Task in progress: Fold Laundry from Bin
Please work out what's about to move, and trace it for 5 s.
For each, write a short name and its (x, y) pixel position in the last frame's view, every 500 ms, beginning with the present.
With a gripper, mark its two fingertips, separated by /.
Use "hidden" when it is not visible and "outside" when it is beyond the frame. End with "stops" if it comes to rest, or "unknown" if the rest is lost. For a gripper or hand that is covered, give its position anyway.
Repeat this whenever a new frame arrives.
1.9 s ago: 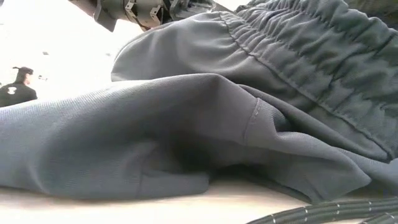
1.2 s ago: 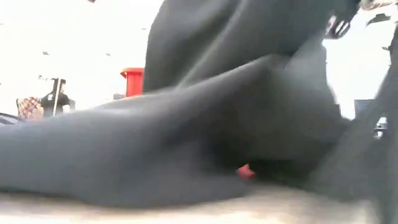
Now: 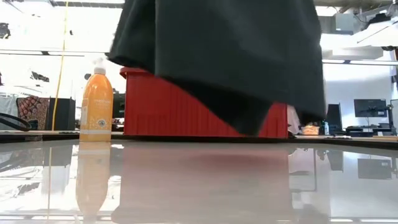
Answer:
dark grey drawstring shorts: (221, 40) (190, 45) (179, 52) (197, 58) (190, 59) (187, 59) (193, 61) (208, 62) (227, 62) (236, 75) (245, 88)

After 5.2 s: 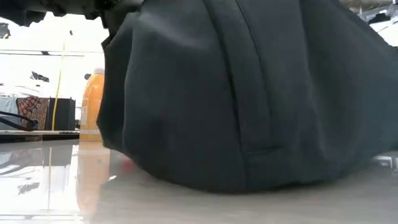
dark grey drawstring shorts: (249, 93) (264, 121) (264, 123) (264, 127) (264, 132) (284, 139) (315, 140) (327, 138) stops
robot's left gripper: outside (187, 98)/(187, 98) (193, 105)/(199, 98) (190, 75)/(197, 63) (167, 61)/(173, 48) (148, 73)/(150, 62) (161, 75)/(166, 67) (188, 58)/(194, 49) (191, 41)/(194, 30) (175, 38)/(176, 29) (169, 53)/(173, 45)
robot's right gripper: outside (282, 99)/(283, 100) (290, 63)/(295, 84) outside/(286, 27) (221, 52)/(221, 58) (197, 150)/(197, 150) (267, 143)/(267, 143) (277, 139)/(277, 139) (266, 103)/(266, 103) (237, 49)/(238, 50) (196, 85)/(201, 87)

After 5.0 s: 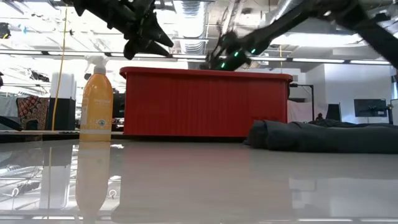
green crinkled shirt: hidden hidden hidden (250, 44) (280, 54) (330, 72) (314, 82) (301, 90) (296, 90) stops
robot's left gripper: (169, 53)/(173, 45) (160, 63)/(166, 56) (161, 62)/(166, 56) (163, 60)/(167, 53) (164, 54)/(165, 46) (161, 40)/(161, 27) outside outside outside outside outside
robot's right gripper: (196, 85)/(201, 87) (207, 98)/(213, 94) (224, 110)/(225, 110) outside outside outside outside outside outside outside outside

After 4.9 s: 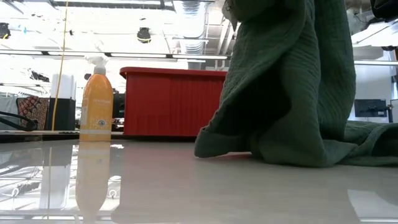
green crinkled shirt: (294, 90) (294, 90) (294, 89) (284, 89) (239, 93) (175, 100) (169, 100) (172, 101) (177, 101) (196, 93) (159, 93)
robot's right gripper: outside outside outside outside outside/(246, 9) (339, 57)/(334, 83) outside (373, 120)/(361, 119) (351, 146)/(350, 146) outside (318, 73)/(293, 78)

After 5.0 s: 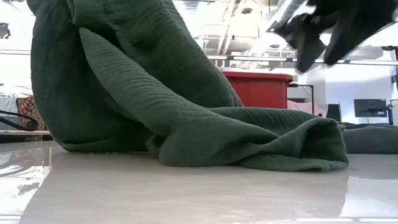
green crinkled shirt: (159, 93) (159, 95) (202, 87) (224, 65) (223, 45) (206, 68) (208, 99) (210, 129) (213, 143) (214, 141) (211, 151)
robot's left gripper: outside outside outside outside outside outside outside (99, 53)/(99, 53) (96, 80)/(96, 80) (102, 91)/(102, 91) (86, 115)/(87, 115)
robot's right gripper: (318, 73)/(293, 78) (294, 146)/(281, 142) outside outside outside outside outside (355, 34)/(354, 34) (340, 93)/(340, 93) (327, 87)/(327, 87) (351, 123)/(355, 121)

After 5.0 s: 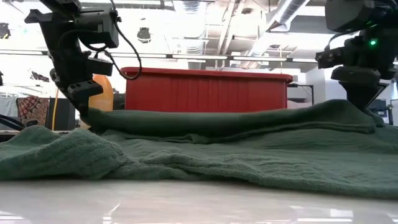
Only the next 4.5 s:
green crinkled shirt: (211, 151) (211, 151) (211, 151) (211, 151) (210, 148) (207, 141) (205, 140) (204, 149) (203, 158) (202, 162)
robot's left gripper: (86, 115)/(87, 115) (92, 97)/(96, 100) (102, 88)/(103, 87) (21, 86)/outside outside outside outside stops
robot's right gripper: (351, 123)/(355, 121) (368, 106)/(373, 103) (390, 91)/(393, 87) outside outside outside outside outside outside outside

